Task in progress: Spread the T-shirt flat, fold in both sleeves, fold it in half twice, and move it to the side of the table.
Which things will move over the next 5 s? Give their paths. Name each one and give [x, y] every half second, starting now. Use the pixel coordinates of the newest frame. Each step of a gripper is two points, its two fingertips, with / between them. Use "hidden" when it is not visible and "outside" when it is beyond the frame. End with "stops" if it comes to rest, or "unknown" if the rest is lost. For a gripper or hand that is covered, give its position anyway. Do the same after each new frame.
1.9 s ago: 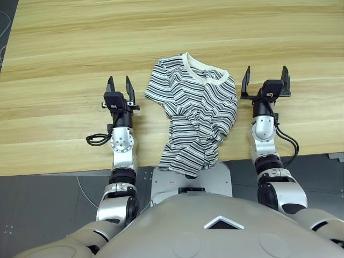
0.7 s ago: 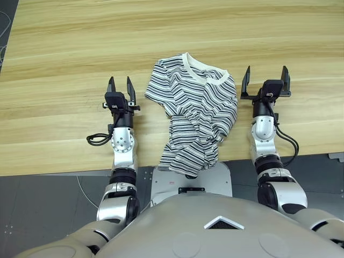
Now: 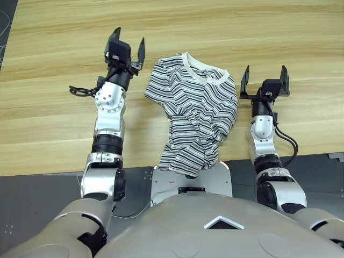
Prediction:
black and white striped T-shirt: [193, 110] [193, 110] [193, 110] [193, 110] [193, 109] [192, 108] [186, 104] [181, 99] [183, 105] [190, 122] [192, 129]
left gripper: [120, 27]/[144, 38] [149, 38]/[171, 46] [153, 51]/[172, 59] [157, 59]/[171, 66] [161, 61]/[163, 63] [158, 58]/[161, 59] [148, 35]/[153, 36] [152, 14]/[158, 16] [167, 34]/[171, 39] [175, 101]/[177, 106] [171, 134]/[172, 138]
right gripper: [248, 65]/[283, 65] [247, 62]/[282, 62] [248, 60]/[283, 60] [246, 66]/[281, 66] [244, 66]/[280, 66] [248, 65]/[285, 62] [219, 76]/[247, 59] [199, 83]/[222, 61] [206, 79]/[229, 55] [211, 89]/[230, 61] [209, 99]/[218, 70]

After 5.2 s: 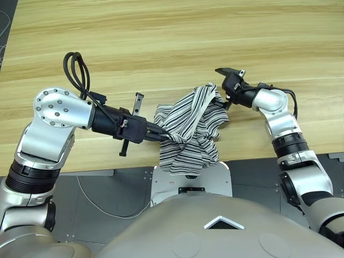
black and white striped T-shirt: [191, 129] [191, 129] [191, 129] [190, 127] [184, 113] [183, 81] [204, 83] [190, 36] [188, 48] [192, 89] [191, 91]
left gripper: [170, 134]/[170, 138] [168, 131]/[168, 135] [168, 129]/[168, 134] [166, 121]/[166, 125] [152, 74]/[153, 79] [120, 16]/[126, 22] [107, 40]/[116, 47] [115, 8]/[121, 11] [142, 64]/[145, 66] [158, 126]/[160, 129] [150, 119]/[153, 124]
right gripper: [210, 100]/[215, 70] [207, 103]/[206, 76] [208, 94]/[207, 81] [210, 86]/[209, 83] [218, 72]/[217, 68] [247, 34]/[248, 24] [301, 13]/[304, 0] [263, 17]/[266, 12] [227, 76]/[228, 70] [217, 127]/[218, 122] [219, 137]/[218, 129]

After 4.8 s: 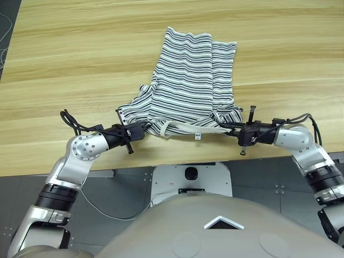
black and white striped T-shirt: [190, 89] [191, 94] [191, 96] [191, 95] [190, 94] [187, 95] [188, 95] [189, 96] [191, 96] [193, 97] [194, 98]
left gripper: [149, 123]/[151, 125] [151, 113]/[155, 121] [118, 89]/[130, 110] [144, 18]/[156, 47] [176, 48]/[178, 70] [183, 69]/[182, 88] [177, 66]/[178, 84] [177, 70]/[179, 88] [173, 63]/[177, 83] [170, 57]/[175, 79] [147, 55]/[159, 74]
right gripper: [219, 128]/[219, 124] [220, 149]/[217, 137] [235, 161]/[231, 139] [231, 101]/[236, 72] [227, 113]/[228, 88] [231, 126]/[227, 104] [263, 146]/[259, 125] [240, 81]/[249, 51] [228, 69]/[234, 42] [215, 56]/[218, 34] [217, 39]/[229, 19]

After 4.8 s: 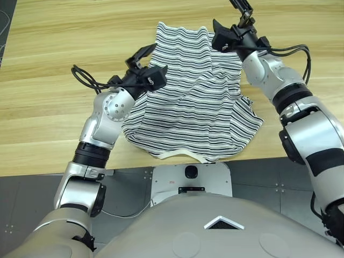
black and white striped T-shirt: [193, 97] [196, 101] [198, 105] [199, 106] stops
left gripper: [157, 44]/[167, 66] [132, 73]/[146, 87] [107, 103]/[126, 108] [103, 108]/[120, 106] [110, 110]/[125, 105] [119, 113]/[131, 109] [123, 113]/[130, 112] [127, 107]/[130, 107] [149, 115]/[153, 116] [157, 126]/[159, 127] [152, 111]/[161, 115]
right gripper: [213, 19]/[226, 0] [223, 68]/[234, 48] [233, 118]/[243, 95] [235, 105]/[251, 79] [234, 94]/[253, 67] [231, 95]/[250, 69] [228, 97]/[247, 71] [229, 96]/[248, 70] [230, 96]/[249, 71] [230, 96]/[249, 71] [239, 99]/[259, 76]

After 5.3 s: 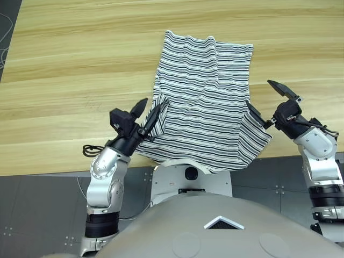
left gripper: [148, 98]/[161, 104] [144, 89]/[156, 94] [147, 91]/[160, 95] [148, 92]/[160, 96] [148, 93]/[160, 97] [149, 93]/[161, 97] [150, 94]/[163, 97] [151, 94]/[164, 98] [152, 94]/[165, 98] [150, 61]/[158, 77] [130, 96]/[129, 112]
right gripper: [246, 101]/[267, 80] [253, 123]/[269, 115] [258, 135]/[274, 126] [260, 139]/[270, 132] [261, 137]/[265, 135] [251, 136]/[255, 134] [239, 136]/[242, 134] [226, 136]/[230, 133] [225, 137]/[234, 124] [235, 146]/[243, 121] [242, 160]/[246, 132]

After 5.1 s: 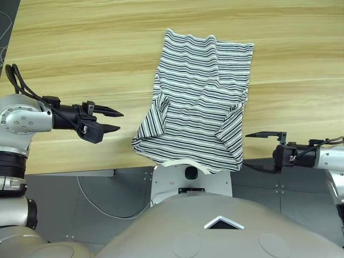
black and white striped T-shirt: [197, 104] [197, 104] [197, 104] [197, 104] [198, 104] [198, 104] [198, 104] [198, 104] [198, 107] [198, 101] [198, 84]
left gripper: [124, 115]/[120, 128] [131, 128]/[125, 141] [141, 130]/[135, 142] [148, 132]/[143, 142] [148, 139]/[145, 144] [149, 142]/[147, 145] [151, 143]/[149, 145] [153, 147]/[152, 149] [159, 156]/[157, 159] [159, 127]/[159, 131] [150, 76]/[153, 80]
right gripper: [242, 163]/[245, 136] [238, 163]/[241, 136] [235, 165]/[238, 138] [233, 167]/[235, 141] [230, 169]/[231, 144] [229, 173]/[226, 150] [228, 166]/[226, 152] [227, 157]/[226, 154] [232, 151]/[232, 146] [238, 121]/[240, 116] [245, 67]/[249, 64]

